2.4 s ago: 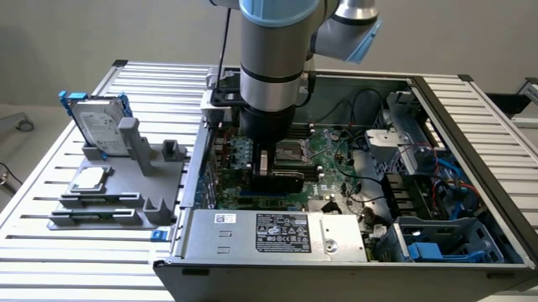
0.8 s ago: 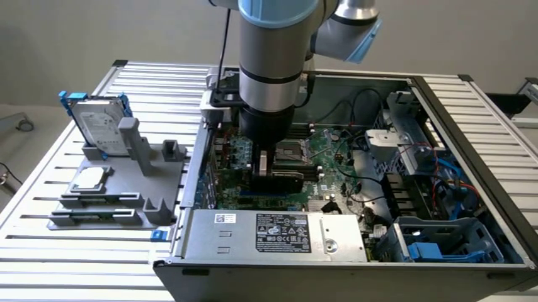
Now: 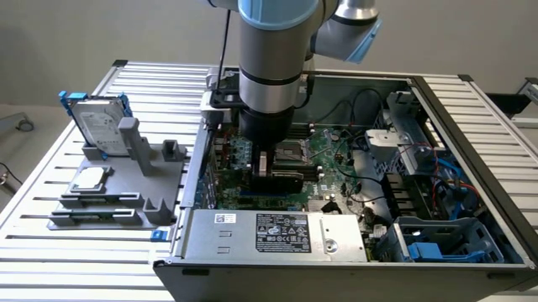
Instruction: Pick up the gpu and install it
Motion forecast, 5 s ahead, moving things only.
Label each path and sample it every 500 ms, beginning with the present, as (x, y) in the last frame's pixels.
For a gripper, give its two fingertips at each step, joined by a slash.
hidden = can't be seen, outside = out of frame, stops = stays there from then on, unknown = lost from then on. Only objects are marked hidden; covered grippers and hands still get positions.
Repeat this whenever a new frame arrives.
gripper: (259, 175)/(259, 183) (260, 172)/(260, 185) (260, 166)/(260, 182) (261, 160)/(261, 172) (262, 163)/(262, 164) (262, 163)/(262, 163) stops

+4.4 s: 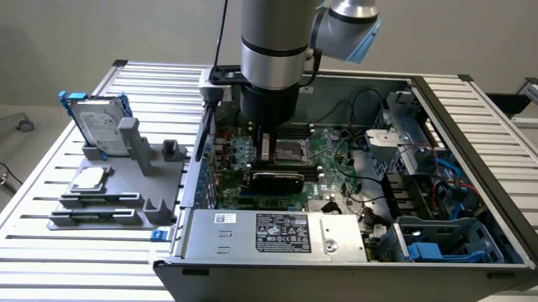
gripper: (261, 166)/(261, 166) (261, 167)/(261, 168) (261, 167)/(261, 168) (261, 168)/(261, 168) (260, 169)/(260, 170) (260, 170)/(260, 171) (260, 168)/(260, 169) (260, 164)/(260, 164) (259, 163)/(259, 163) (254, 161)/(254, 161) (246, 160)/(246, 160)

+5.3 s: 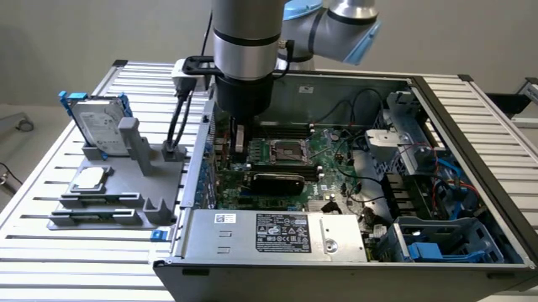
gripper: (240, 159)/(240, 160) (233, 160)/(233, 160) (229, 161)/(229, 161) (227, 161)/(227, 162) (224, 162)/(224, 163) (222, 162)/(221, 162) (219, 160)/(219, 160) (217, 158)/(217, 158) (219, 158)/(219, 158) stops

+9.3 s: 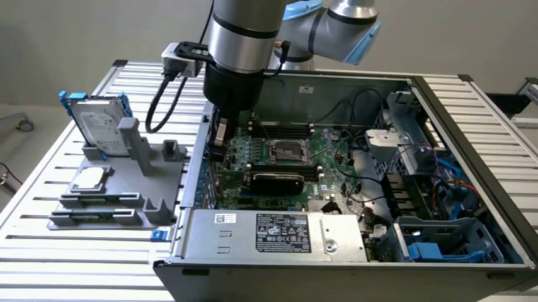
gripper: (217, 158)/(217, 159) (217, 159)/(217, 159) (217, 159)/(217, 159) (219, 158)/(219, 158) (221, 157)/(221, 158) (224, 158)/(224, 158) (229, 158)/(229, 158) (237, 158)/(237, 159) (247, 159)/(247, 159) (256, 159)/(256, 159) (256, 159)/(256, 159)

